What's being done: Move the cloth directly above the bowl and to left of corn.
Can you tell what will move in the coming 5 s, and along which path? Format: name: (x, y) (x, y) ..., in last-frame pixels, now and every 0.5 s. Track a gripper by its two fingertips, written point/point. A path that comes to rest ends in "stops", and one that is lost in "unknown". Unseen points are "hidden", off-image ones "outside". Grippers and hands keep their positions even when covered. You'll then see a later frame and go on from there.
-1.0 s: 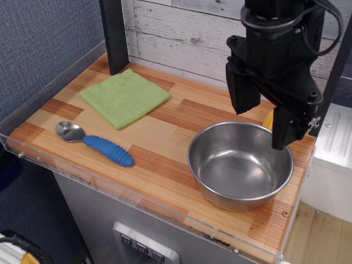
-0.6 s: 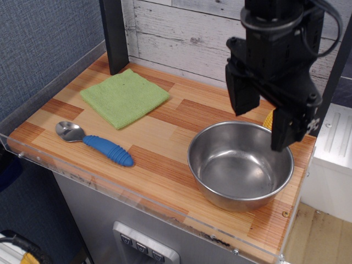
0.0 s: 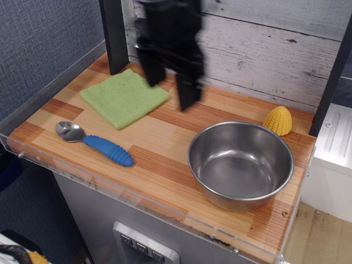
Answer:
green cloth: (125, 98) (125, 98) (125, 98) (125, 98) (125, 98) (129, 98) (144, 100) (186, 104) (217, 106) (220, 107) (226, 111)
black robot gripper: (155, 84)/(187, 108) (112, 78)/(142, 96) (68, 72)/(97, 84) (85, 75)/(112, 86) (103, 86)/(130, 97) (111, 91)/(137, 103) (125, 93)/(152, 105) (167, 96)/(194, 109) (199, 96)/(224, 112) (202, 97)/(228, 112) (210, 92)/(238, 107)

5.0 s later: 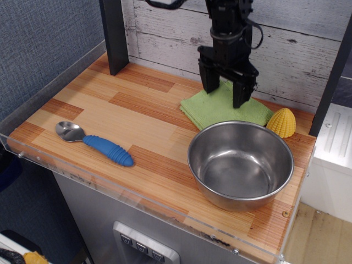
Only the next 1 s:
black robot gripper: (210, 92)/(238, 107) (210, 74)/(239, 89) (215, 55)/(246, 71)

